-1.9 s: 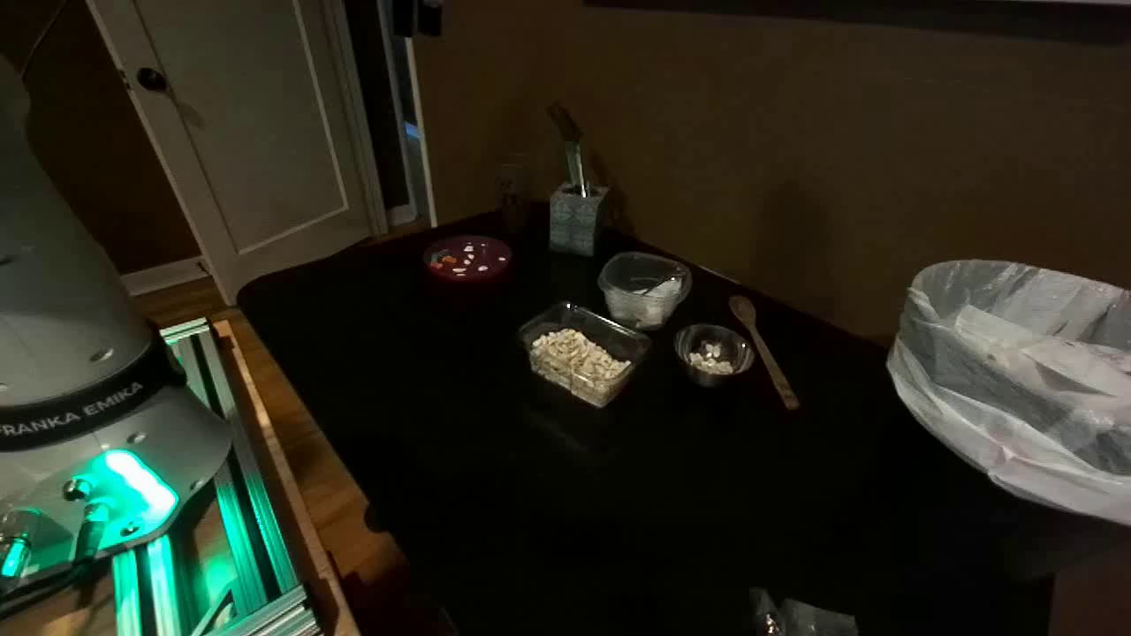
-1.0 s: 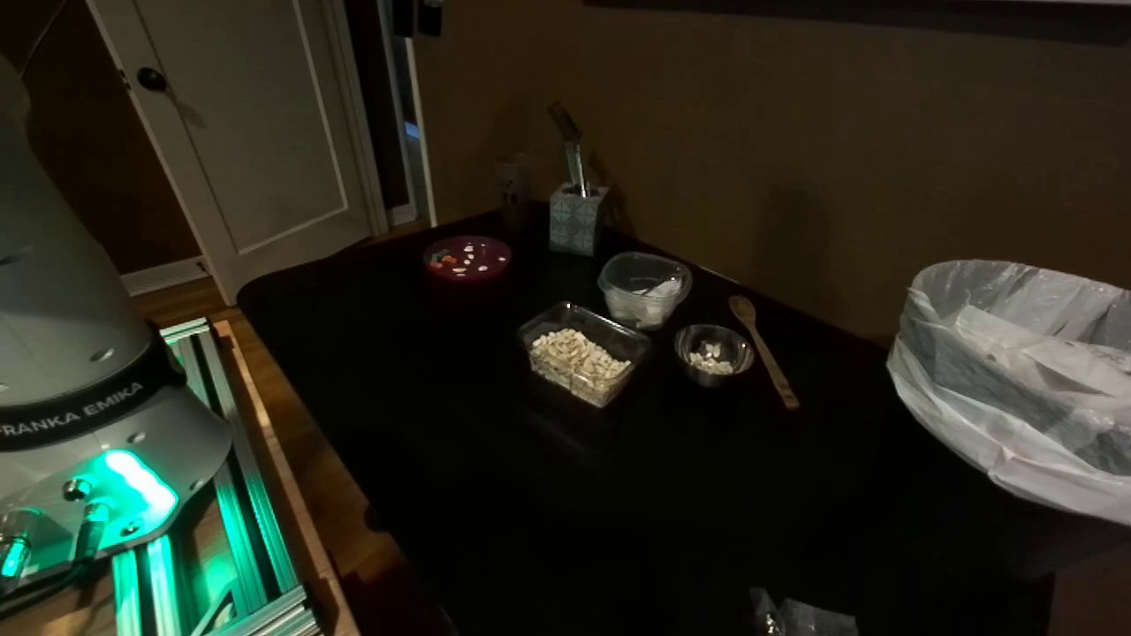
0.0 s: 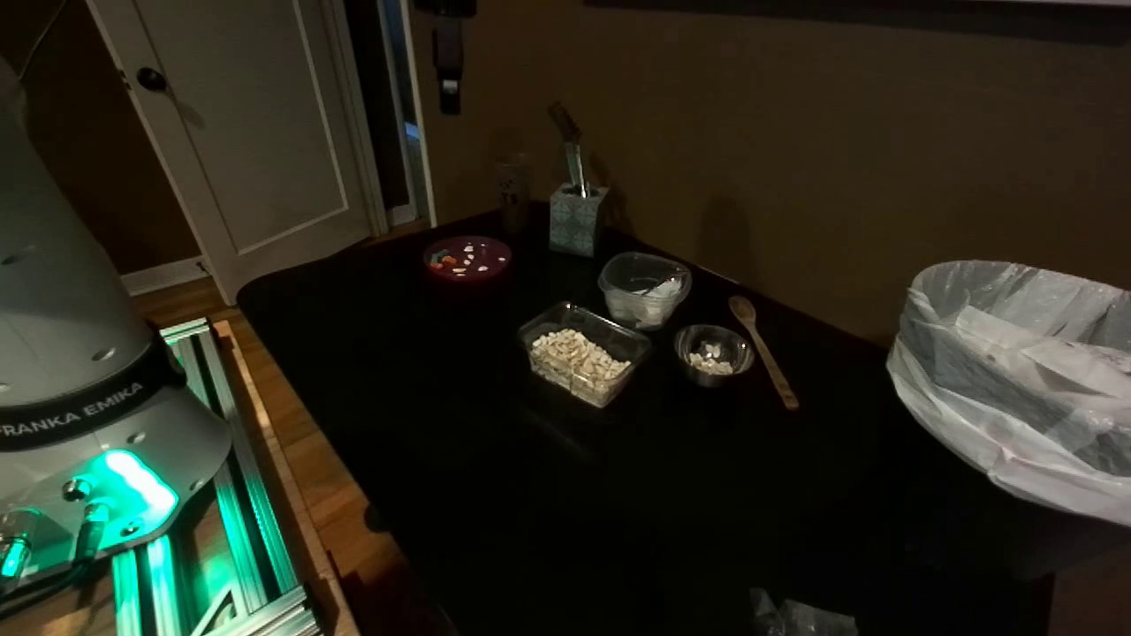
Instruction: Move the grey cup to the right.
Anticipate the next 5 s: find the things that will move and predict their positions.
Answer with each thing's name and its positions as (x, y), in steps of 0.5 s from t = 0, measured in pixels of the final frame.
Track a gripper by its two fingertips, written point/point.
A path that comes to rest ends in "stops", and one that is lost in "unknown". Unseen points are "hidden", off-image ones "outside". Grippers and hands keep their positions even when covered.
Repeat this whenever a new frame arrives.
gripper: (455, 113)/(451, 111) (457, 113)/(459, 107) (453, 115)/(473, 100) (444, 119)/(467, 104) (462, 115)/(488, 98) (478, 136)/(498, 120) (485, 145)/(503, 130) (483, 150)/(499, 132) (495, 161)/(505, 146) (506, 173)/(513, 162) (510, 172)/(513, 168)

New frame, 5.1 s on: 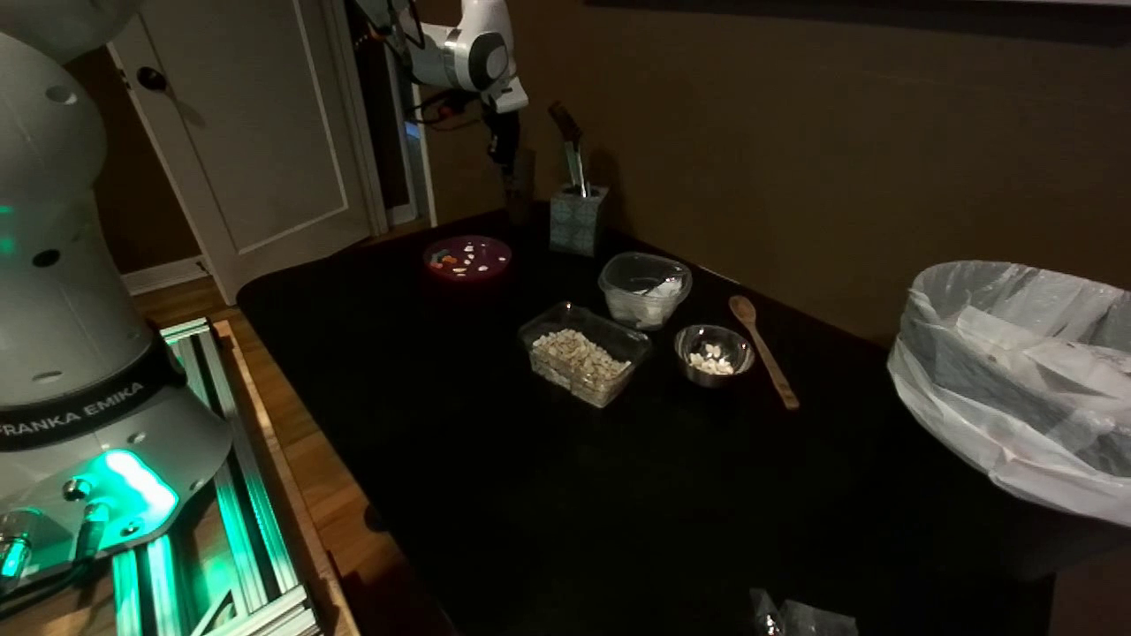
translucent grey cup: (518, 186) (518, 190) (514, 189) (510, 186) (512, 187) (543, 198) (559, 206) (575, 215) (596, 218) (617, 220) (638, 221)
gripper: (511, 172)/(512, 169) (512, 170)/(513, 169) (509, 161)/(510, 160) (508, 158)/(509, 157) (509, 159)/(510, 158) (527, 167)/(529, 166) (548, 178)/(550, 177) (556, 186)/(559, 185) (588, 188)/(590, 187) (619, 189)/(622, 187) (625, 194)/(627, 193)

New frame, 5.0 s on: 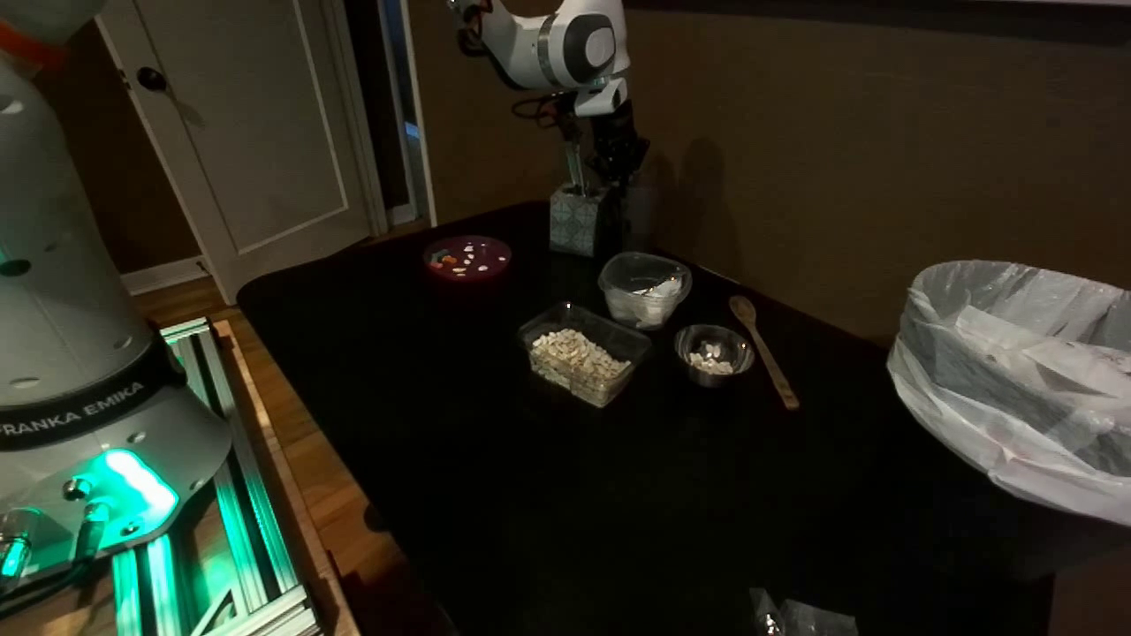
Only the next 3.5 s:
gripper: (625, 194)/(627, 193) (635, 209)/(637, 208) (642, 206)/(644, 205) (642, 207)/(644, 207) (639, 208)/(641, 208) (632, 206)/(651, 200) (622, 195)/(661, 184) (629, 164)/(662, 147)

